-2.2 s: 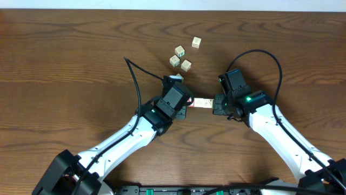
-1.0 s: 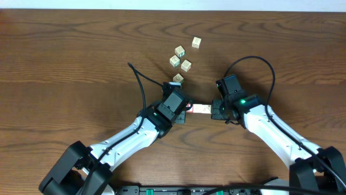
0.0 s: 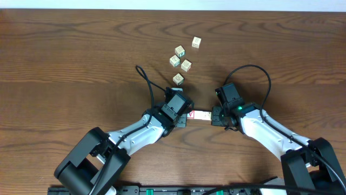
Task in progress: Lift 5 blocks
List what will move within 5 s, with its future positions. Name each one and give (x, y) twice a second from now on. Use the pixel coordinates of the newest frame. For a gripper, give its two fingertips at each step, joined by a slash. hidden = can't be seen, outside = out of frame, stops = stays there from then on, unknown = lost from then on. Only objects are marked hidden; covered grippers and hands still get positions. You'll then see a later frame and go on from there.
robot's left gripper: (187, 110)/(188, 110) (184, 114)/(185, 114) (183, 117)/(186, 117) (177, 111)/(183, 112) (174, 107)/(180, 108) (146, 77)/(155, 77) (52, 88)/(69, 81) (11, 163)/(40, 148) outside outside outside
robot's right gripper: (216, 117)/(216, 117) (215, 119)/(215, 119) (219, 124)/(220, 124) (217, 120)/(218, 120) (221, 120)/(224, 119) (226, 84)/(237, 83) (227, 62)/(255, 58) (264, 94)/(303, 92) (297, 158)/(333, 161) (316, 194)/outside (300, 185)/outside

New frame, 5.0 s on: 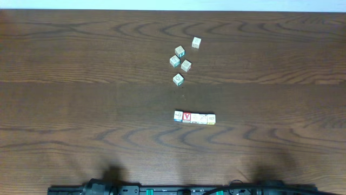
robot's left gripper: outside outside outside outside outside outside outside outside/(36, 184) (51, 119)/(82, 109) (72, 116)/(98, 108) (73, 116)/(100, 108)
robot's right gripper: (300, 185)/outside (300, 185)/outside (311, 161)/outside (268, 119)/(305, 119) (255, 109)/(286, 109) (252, 111)/(283, 110) stops

